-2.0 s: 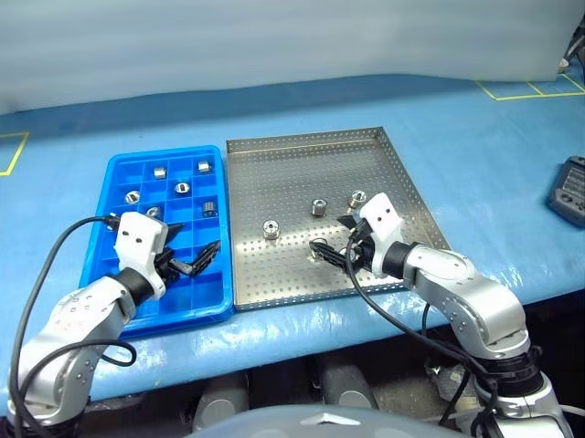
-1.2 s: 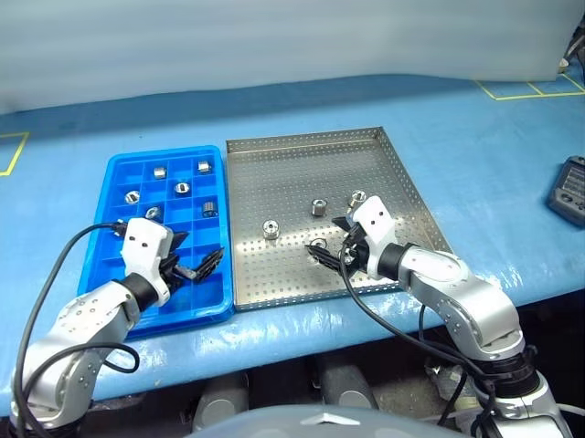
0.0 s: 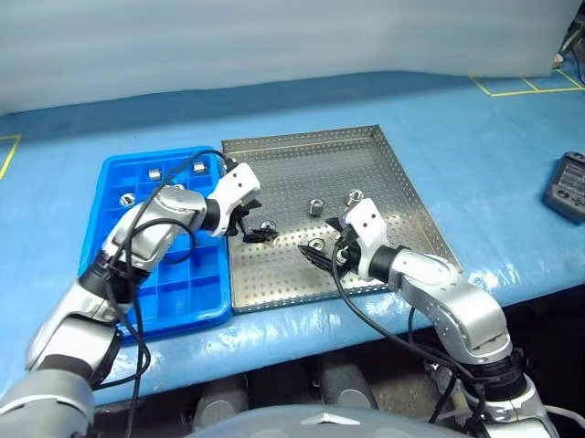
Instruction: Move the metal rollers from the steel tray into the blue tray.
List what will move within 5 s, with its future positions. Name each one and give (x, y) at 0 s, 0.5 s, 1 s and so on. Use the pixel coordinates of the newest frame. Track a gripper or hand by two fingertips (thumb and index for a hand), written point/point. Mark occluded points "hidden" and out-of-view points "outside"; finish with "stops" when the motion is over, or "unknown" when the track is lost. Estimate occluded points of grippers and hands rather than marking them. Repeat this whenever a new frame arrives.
metal roller: (268, 230) (264, 232) (250, 198) (151, 205) (133, 229) hidden hidden (94, 262) (96, 260) hidden hidden
metal roller: (315, 247) (312, 245) (312, 245) hidden hidden hidden hidden (297, 244) (277, 206) (165, 211) (161, 243)
metal roller: (316, 207) (311, 205) (311, 205) (322, 208) (324, 208) (317, 207) (305, 206) (294, 204) (296, 204) (319, 207) (325, 208)
metal roller: (355, 198) (349, 196) (349, 196) (361, 199) (363, 200) (355, 198) (342, 195) (331, 193) (333, 193) (357, 199) (364, 201)
metal roller: hidden hidden hidden (367, 229) (367, 229) (360, 227) (348, 224) (338, 221) (340, 221) (362, 228) (368, 230)
metal roller: (345, 255) (340, 254) (340, 254) (350, 257) (352, 257) (346, 255) (335, 252) (325, 250) (327, 251) hidden hidden
left gripper: (261, 204)/(279, 234) (262, 221)/(276, 245) (245, 190)/(263, 204) (140, 200)/(163, 204) (120, 224)/(145, 225) (157, 229)/(194, 234) (233, 231)/(261, 249) (293, 234)/(313, 257) (270, 199)/(290, 210) (152, 206)/(179, 208) (141, 225)/(179, 225)
right gripper: (297, 245)/(324, 220) (300, 245)/(328, 221) (292, 243)/(320, 218) (253, 263)/(277, 228) (243, 276)/(264, 236) (260, 275)/(282, 238) (288, 270)/(313, 238) (308, 265)/(335, 237) (286, 261)/(313, 230) (239, 267)/(260, 228) (235, 274)/(254, 234)

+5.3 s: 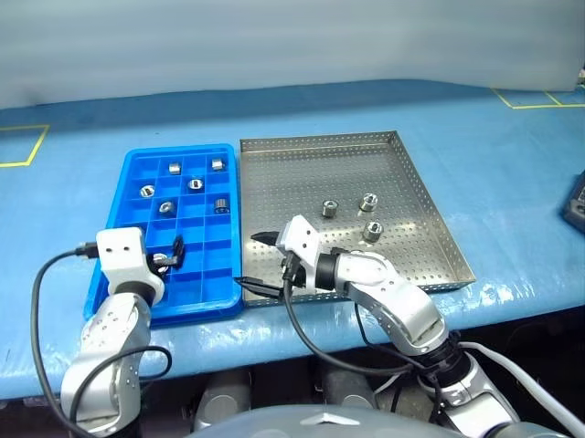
metal roller: hidden (112, 248) (94, 261) (101, 257) (114, 248) hidden (151, 224) hidden hidden (111, 249) (107, 252)
metal roller: (159, 263) (136, 282) (122, 293) hidden hidden hidden (170, 259) (165, 263) (153, 271) (137, 282) (133, 285)
metal roller: (329, 208) (314, 206) (295, 205) (255, 201) (210, 196) (157, 204) (122, 267) (113, 286) (104, 306) (96, 320) (94, 324)
metal roller: (368, 202) (352, 197) (332, 193) (338, 195) (351, 198) (368, 202) (384, 208) (377, 205) (373, 203) hidden (345, 194)
metal roller: (372, 231) hidden (335, 220) (344, 223) (356, 226) (372, 231) (387, 237) (380, 235) (377, 234) hidden hidden
metal roller: hidden hidden (323, 249) hidden hidden hidden (368, 265) hidden hidden (338, 254) (335, 253)
left gripper: (135, 236)/(179, 235) (215, 186)/(258, 194) (269, 185)/(303, 190) (242, 188)/(272, 191) (197, 189)/(226, 191) (144, 200)/(174, 198) (108, 266)/(136, 260) (122, 229)/(161, 224) (174, 202)/(218, 206) (254, 206)/(292, 227) (280, 227)/(314, 257)
right gripper: (233, 278)/(250, 237) (270, 258)/(294, 225) (282, 251)/(310, 221) (269, 253)/(296, 221) (252, 258)/(276, 221) (231, 266)/(250, 224) (207, 284)/(221, 237) (232, 263)/(252, 225) (275, 232)/(308, 211) (320, 201)/(366, 198) (327, 192)/(369, 193)

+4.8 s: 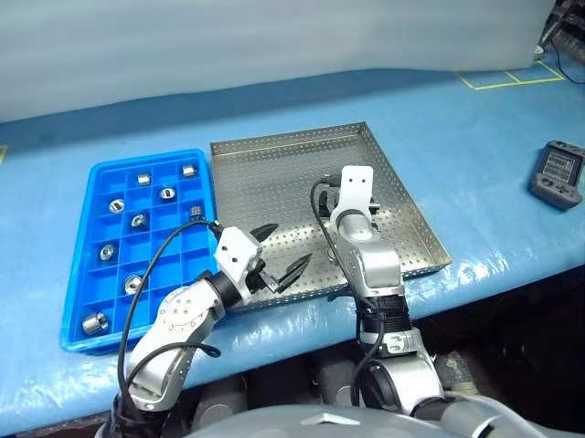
metal roller: (107, 252) (107, 252) (110, 251) (121, 242) (146, 228) (163, 219) (165, 217) (135, 235) (114, 247) stops
metal roller: (133, 285) (134, 285) (136, 284) (141, 279) hidden (181, 254) (183, 253) (158, 268) (140, 280) stops
metal roller: (94, 324) (94, 324) (96, 322) (106, 312) (126, 293) (142, 280) hidden hidden (101, 318) stops
metal roller: hidden (345, 194) hidden (266, 182) (226, 200) (215, 218) (220, 222) (194, 232) (175, 239) stops
metal roller: hidden hidden hidden (365, 222) (387, 230) (404, 237) (406, 238) hidden hidden (341, 217) (291, 208)
metal roller: (335, 253) (336, 253) (336, 253) hidden (367, 264) (381, 270) (382, 271) (358, 261) (341, 255) stops
left gripper: (278, 224)/(312, 254) (282, 230)/(316, 260) (273, 227)/(308, 255) (221, 217)/(264, 233) (158, 242)/(209, 244) (134, 254)/(190, 251) (156, 230)/(209, 234) (201, 218)/(247, 229) (234, 209)/(275, 226) stops
right gripper: (324, 193)/(370, 193) (330, 189)/(364, 192) (316, 183)/(339, 182) (260, 182)/(280, 175) (219, 207)/(235, 192) (207, 220)/(227, 205) (207, 203)/(239, 181) (272, 195)/(311, 185) (331, 203)/(375, 201) (340, 217)/(384, 217) (333, 216)/(377, 215)
human hand on the right: outside outside outside outside outside outside outside outside (442, 186)/(432, 178) (346, 216)/(329, 204) (296, 217)/(281, 203)

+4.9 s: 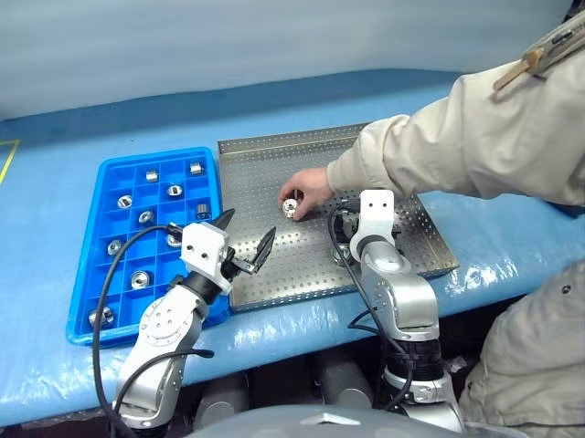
metal roller: (114, 247) (120, 243) (126, 239) (130, 237) (130, 237) (131, 237) (133, 236) (134, 235) (135, 234) (140, 231) (147, 227)
metal roller: (140, 280) (145, 276) (150, 273) (154, 271) (154, 271) (154, 270) (155, 270) (155, 269) hidden (161, 265) (167, 262)
metal roller: (101, 318) (106, 313) (110, 308) (113, 305) (113, 305) (114, 304) (115, 303) (116, 302) (118, 300) (122, 296) (128, 291)
metal roller: (175, 239) (180, 237) (186, 234) (190, 233) (190, 233) (191, 232) (192, 232) (193, 232) (194, 231) (199, 230) (205, 228)
metal roller: (291, 208) hidden hidden hidden hidden hidden hidden hidden (235, 208) (217, 239) (225, 252)
metal roller: (341, 255) hidden hidden hidden hidden hidden hidden hidden (359, 260) (362, 262) (367, 263)
left gripper: (235, 208)/(276, 226) (229, 213)/(270, 230) (223, 219)/(264, 233) (218, 224)/(261, 237) (218, 224)/(261, 237) (217, 225)/(259, 238) (216, 226)/(258, 238) (210, 228)/(254, 241) (190, 242)/(236, 256) (183, 267)/(227, 279) (190, 267)/(236, 280)
right gripper: (338, 217)/(382, 217) (312, 210)/(355, 206) (286, 202)/(327, 195) (282, 201)/(317, 194) (293, 203)/(319, 198) (292, 205)/(317, 200) (291, 207)/(315, 202) (278, 209)/(300, 202) (226, 214)/(245, 200) (206, 246)/(225, 230) (204, 259)/(228, 235)
human hand on the right: (296, 217)/(281, 203) outside outside outside (559, 433)/(552, 427) (560, 432)/(553, 426) (561, 432)/(555, 426) (562, 430)/(556, 424) (565, 427)/(558, 422) outside (556, 415)/(547, 408)

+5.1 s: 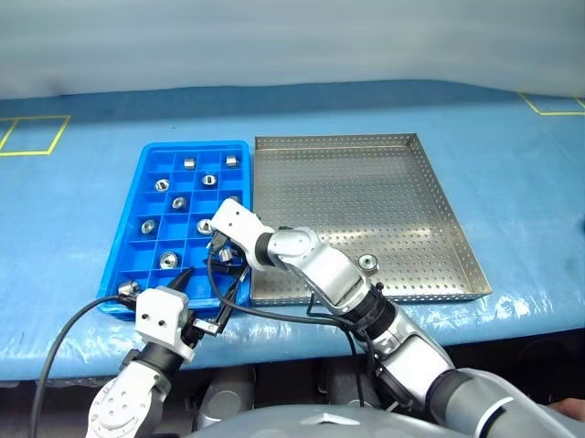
metal roller: (148, 226) (131, 236) (115, 246) (109, 251) (108, 252) (115, 246) (123, 241) (124, 240) (124, 240) (129, 237) (136, 233)
metal roller: (168, 261) (154, 271) (141, 280) (135, 283) (134, 285) (140, 280) (147, 275) (148, 274) (148, 274) (152, 271) (158, 268)
metal roller: (129, 290) (115, 304) (101, 317) (96, 322) (95, 323) (102, 316) (108, 310) (110, 308) (110, 308) (113, 305) (118, 300)
metal roller: (206, 227) (191, 233) (176, 239) (171, 242) (170, 242) (176, 239) (183, 236) (185, 235) (185, 235) (188, 234) (194, 231)
metal roller: (227, 255) hidden hidden hidden hidden hidden (212, 262) (212, 262) (212, 262) hidden hidden
metal roller: (367, 264) (356, 259) (345, 254) (346, 255) (339, 256) hidden hidden hidden (329, 217) (298, 223) (246, 232)
left gripper: (192, 267)/(238, 280) (214, 254)/(255, 272) (234, 246)/(271, 268) (239, 246)/(275, 269) (238, 247)/(274, 269) (233, 250)/(270, 270) (227, 253)/(266, 271) (230, 253)/(269, 272) (231, 252)/(270, 271) (216, 261)/(257, 278) (192, 275)/(236, 290)
right gripper: (204, 262)/(229, 235) (269, 248)/(298, 231) (333, 248)/(363, 237) (334, 260)/(358, 244) (327, 255)/(348, 242) (311, 226)/(333, 216) (295, 197)/(317, 190) (314, 183)/(353, 183) (321, 206)/(351, 204) (291, 226)/(314, 218) (240, 240)/(260, 225)
human hand on the right: (556, 415)/(547, 408) (532, 392)/(524, 384) (515, 371)/(511, 363) outside outside outside outside outside outside outside outside

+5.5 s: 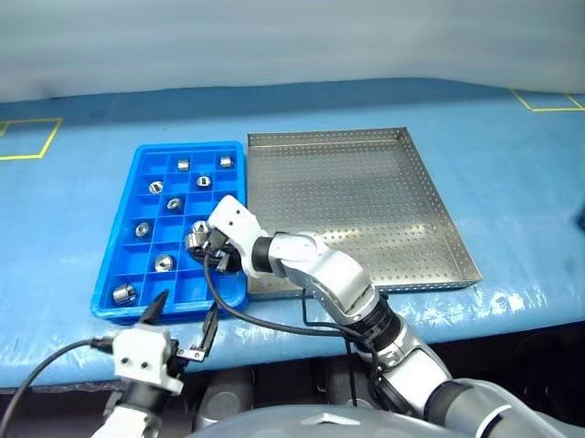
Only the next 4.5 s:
metal roller: (143, 229) (162, 219) (161, 219) (134, 234) (131, 235) stops
metal roller: (164, 264) (180, 254) (179, 255) (157, 267) (154, 269) (154, 269) (154, 269) (154, 269) hidden hidden
metal roller: (123, 295) (141, 281) (140, 281) (117, 299) (114, 302) stops
metal roller: (200, 229) (218, 223) (217, 223) (192, 232) (271, 172) (303, 187) (303, 187) hidden (299, 186) (293, 187)
metal roller: hidden hidden (241, 252) (220, 258) (218, 259) stops
metal roller: (195, 242) (199, 272) (206, 285) (188, 295) (186, 297) (186, 297) (186, 297) (186, 297) hidden hidden
left gripper: (167, 290)/(216, 302) (144, 303)/(197, 304) (156, 279)/(208, 288) (186, 256)/(231, 274) (190, 258)/(234, 276) (192, 256)/(236, 274) (188, 255)/(233, 270) (156, 228)/(205, 234) (179, 231)/(224, 236) (191, 234)/(236, 240)
right gripper: (189, 254)/(206, 232) (193, 283)/(209, 262) (213, 262)/(241, 231) (252, 253)/(279, 227) (254, 253)/(282, 228) (255, 253)/(282, 228) (250, 240)/(279, 215) (275, 176)/(314, 168) (288, 181)/(324, 178) (285, 190)/(309, 183)
human hand on the right: outside outside (269, 163)/(270, 146) (192, 235)/(183, 224) (273, 171)/(268, 162) (396, 198)/(394, 187) outside outside outside outside

